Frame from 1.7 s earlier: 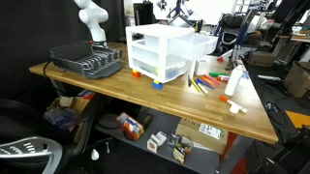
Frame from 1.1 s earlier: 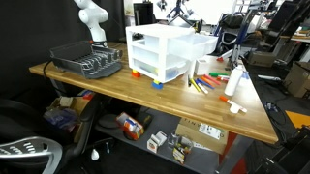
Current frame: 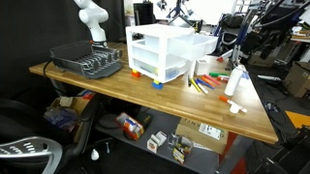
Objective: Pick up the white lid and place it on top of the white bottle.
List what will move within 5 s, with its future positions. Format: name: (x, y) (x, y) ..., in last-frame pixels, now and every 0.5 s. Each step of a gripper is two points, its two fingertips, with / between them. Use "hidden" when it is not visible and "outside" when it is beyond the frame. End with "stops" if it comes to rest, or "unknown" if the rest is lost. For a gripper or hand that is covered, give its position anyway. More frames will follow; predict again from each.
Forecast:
gripper: (260, 57)/(243, 63) (260, 73)/(242, 75) (261, 93)/(244, 94) (260, 96)/(243, 97) (257, 100)/(240, 102) (249, 105)/(232, 106) (244, 107)/(228, 109) (244, 109)/(227, 109) (244, 110)/(226, 111) (246, 110)/(228, 110) (246, 108)/(228, 107)

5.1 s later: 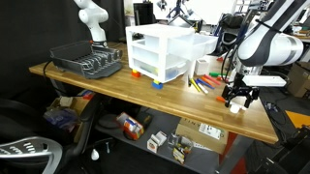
gripper: (245, 106)/(228, 106) (241, 101)/(224, 102) (243, 107)/(224, 107) (250, 111)/(228, 109) (250, 107)/(229, 103) (245, 107)/(225, 103) (246, 109)/(226, 105) (245, 108)/(226, 105) stops

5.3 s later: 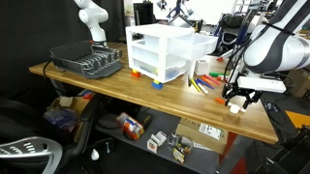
small white lid: (234, 109) (234, 109) (234, 109) (234, 102) (234, 95) (236, 86) (242, 73) (243, 71) (243, 67) (244, 62) (248, 60)
gripper: (244, 107)/(227, 104) (238, 107)/(230, 106) (238, 107)/(230, 106) (236, 103)/(228, 102) (237, 96)/(229, 95) (239, 85)/(231, 84) (246, 72)/(238, 71) (247, 71)/(239, 70) (246, 65)/(238, 65) (250, 58)/(242, 58) (251, 59)/(243, 58)

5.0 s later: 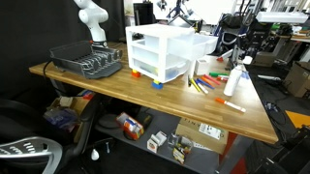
small white lid: (248, 60) (243, 61) (242, 62) (242, 63) (241, 64) stops
gripper: (251, 59)/(243, 58) (247, 59)/(239, 59) (246, 61)/(239, 60) (246, 62)/(239, 61) (245, 63)/(238, 62) (243, 64)/(236, 62) (244, 62)/(237, 61) (244, 65)/(237, 64) stops

